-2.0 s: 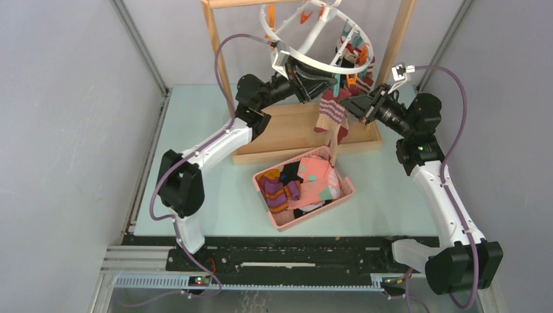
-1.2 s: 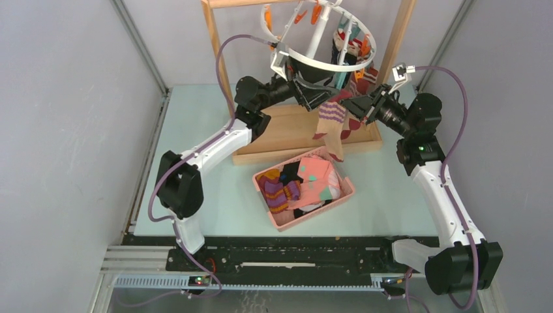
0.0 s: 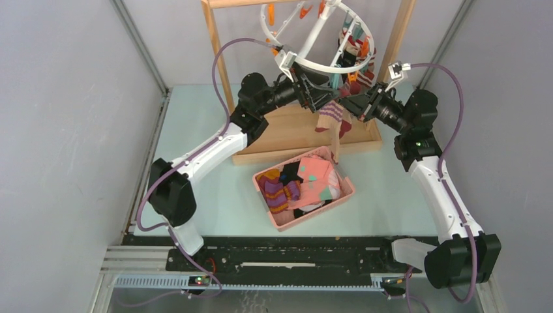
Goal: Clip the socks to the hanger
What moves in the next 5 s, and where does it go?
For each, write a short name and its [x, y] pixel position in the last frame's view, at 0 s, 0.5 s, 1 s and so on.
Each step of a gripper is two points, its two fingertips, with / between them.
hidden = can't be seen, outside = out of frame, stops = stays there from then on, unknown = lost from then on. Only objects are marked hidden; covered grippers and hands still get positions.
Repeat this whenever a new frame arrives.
robot's left gripper: [329, 79]/[340, 91] [332, 74]/[341, 84] [334, 74]/[342, 83] [336, 72]/[340, 77] [336, 72]/[340, 76] [334, 70]/[343, 78] [336, 71]/[344, 79] [336, 68]/[346, 76] [337, 64]/[347, 71] [335, 65]/[347, 73] [338, 69]/[344, 73]

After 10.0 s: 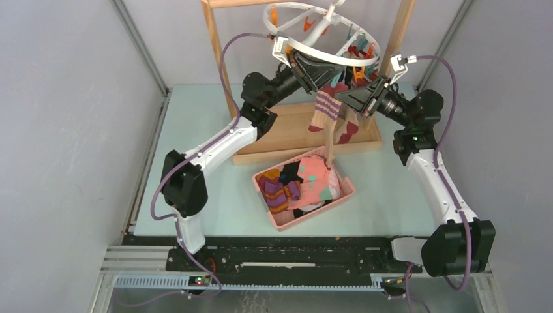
beige sock with purple stripes: [327, 114] [328, 112] [322, 114] [329, 109] [327, 111] [327, 110] [326, 112] [327, 113] [332, 113] [322, 107] [314, 105]
robot's left gripper: [341, 63]/[342, 65] [341, 62]/[342, 64] [340, 61]/[341, 64] [339, 61]/[341, 63] [339, 60]/[340, 62] [339, 60]/[340, 62] [338, 59]/[340, 62] [333, 63]/[339, 72] [323, 73]/[331, 82] [306, 97]/[317, 108] [272, 138]/[285, 152]
robot's right gripper: [336, 93]/[336, 93] [340, 90]/[340, 90] [333, 93]/[333, 93] [337, 90]/[337, 90] [336, 89]/[336, 89] [336, 88]/[336, 88] [336, 89]/[336, 89] [336, 90]/[336, 90] [342, 95]/[344, 94] [349, 104]/[359, 102] [344, 142]/[359, 134]

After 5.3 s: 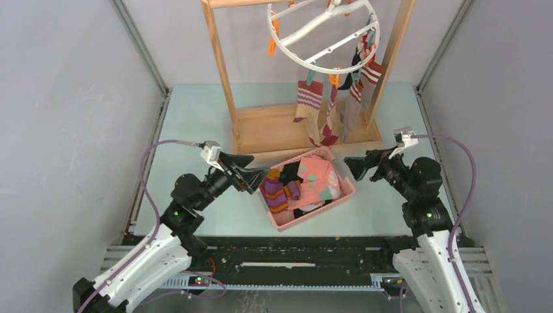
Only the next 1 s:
robot's left gripper: [254, 156]/[269, 167] [244, 159]/[262, 167] [240, 159]/[259, 165]
robot's right gripper: [346, 157]/[366, 151] [368, 148]/[388, 159] [366, 145]/[386, 155]

